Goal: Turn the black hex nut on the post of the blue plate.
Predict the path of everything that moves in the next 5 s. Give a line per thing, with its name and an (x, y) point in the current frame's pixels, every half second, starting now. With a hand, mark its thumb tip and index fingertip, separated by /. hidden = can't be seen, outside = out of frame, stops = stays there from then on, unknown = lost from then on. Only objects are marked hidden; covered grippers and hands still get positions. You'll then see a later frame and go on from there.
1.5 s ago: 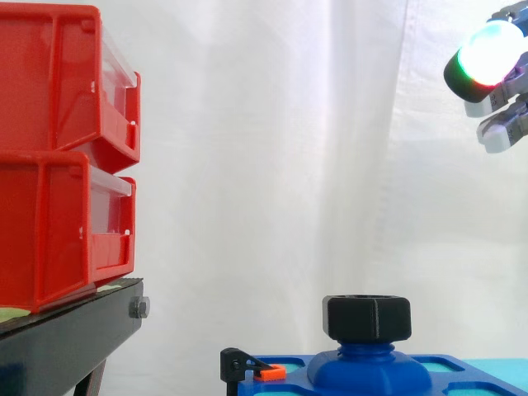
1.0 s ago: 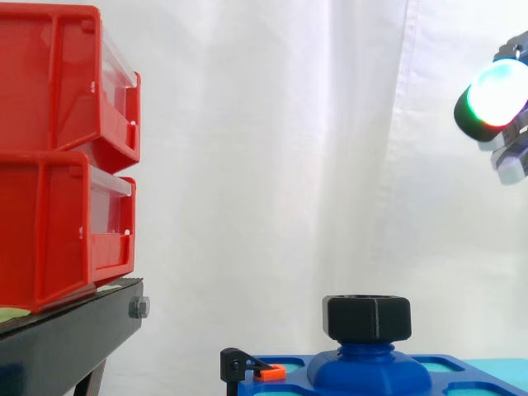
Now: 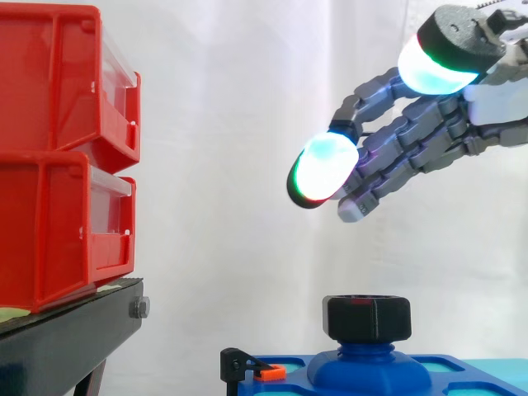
five-fingered robot hand: (411, 76)/(306, 199) (406, 119)/(303, 238) (402, 162)/(300, 277) (398, 205)/(297, 316) (397, 211)/(298, 312) (395, 211)/(298, 303) (390, 203)/(298, 286) (365, 203)/(273, 286) (358, 216)/(263, 302) (372, 233)/(274, 324) (385, 247)/(284, 339)

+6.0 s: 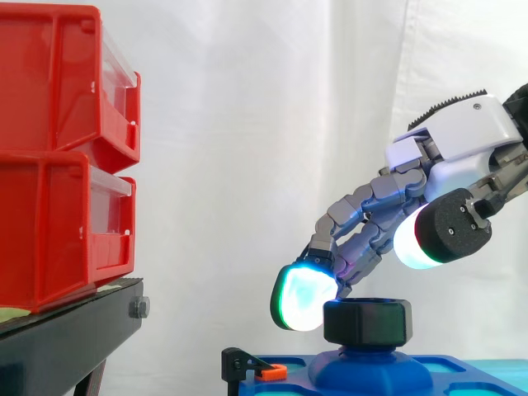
five-fingered robot hand: (401, 248)/(299, 326) (403, 238)/(318, 318) (362, 186)/(269, 266) (371, 216)/(277, 306) (381, 242)/(285, 339) (392, 252)/(298, 340) (394, 253)/(297, 330) (392, 242)/(309, 322) (370, 215)/(275, 302) (372, 221)/(270, 316) (389, 240)/(291, 334)

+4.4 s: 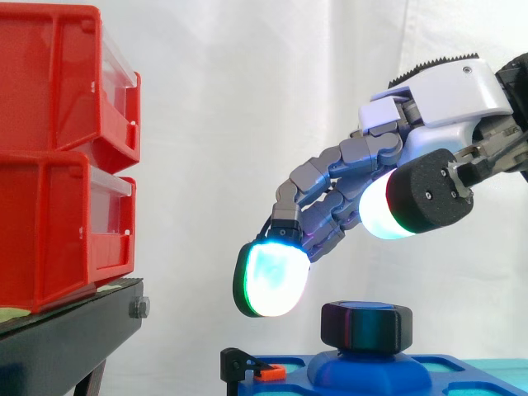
five-fingered robot hand: (368, 217)/(266, 311) (388, 238)/(290, 335) (394, 245)/(295, 331) (393, 234)/(303, 314) (374, 208)/(286, 287) (373, 207)/(275, 298) (388, 227)/(286, 323) (396, 237)/(297, 331) (399, 237)/(299, 323) (408, 244)/(310, 325) (390, 215)/(295, 300)

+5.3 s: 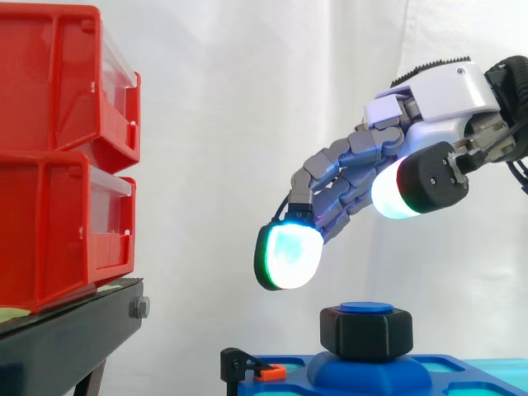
five-fingered robot hand: (379, 198)/(285, 285) (388, 216)/(289, 308) (397, 233)/(292, 331) (399, 239)/(296, 332) (400, 241)/(299, 327) (401, 243)/(303, 322) (404, 244)/(315, 320) (398, 234)/(308, 309) (378, 213)/(282, 290) (385, 226)/(279, 309) (398, 252)/(286, 338)

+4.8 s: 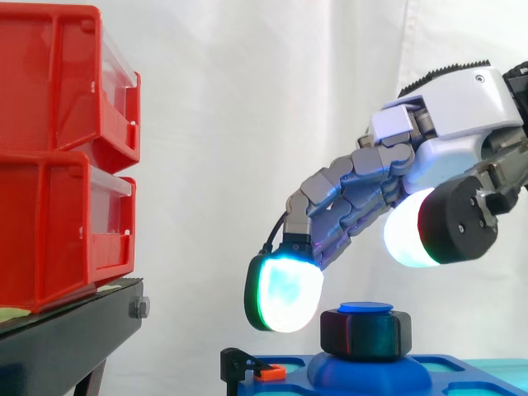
five-fingered robot hand: (393, 240)/(281, 327) (400, 260)/(291, 345) (400, 265)/(296, 346) (402, 267)/(299, 342) (406, 267)/(303, 338) (407, 266)/(306, 332) (393, 240)/(299, 312) (383, 243)/(284, 310) (403, 288)/(278, 322) (407, 343)/(285, 342) (410, 360)/(294, 350)

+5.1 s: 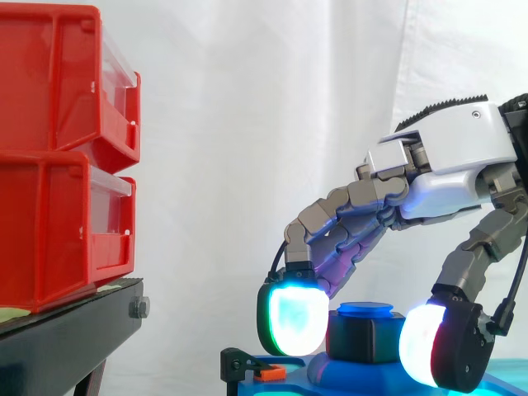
five-fingered robot hand: (411, 364)/(295, 351) (408, 362)/(294, 350) (408, 362)/(294, 350) (406, 372)/(291, 359) (406, 377)/(284, 363) (407, 366)/(289, 359) (404, 355)/(295, 352) (402, 356)/(295, 353) (403, 360)/(295, 356) stops

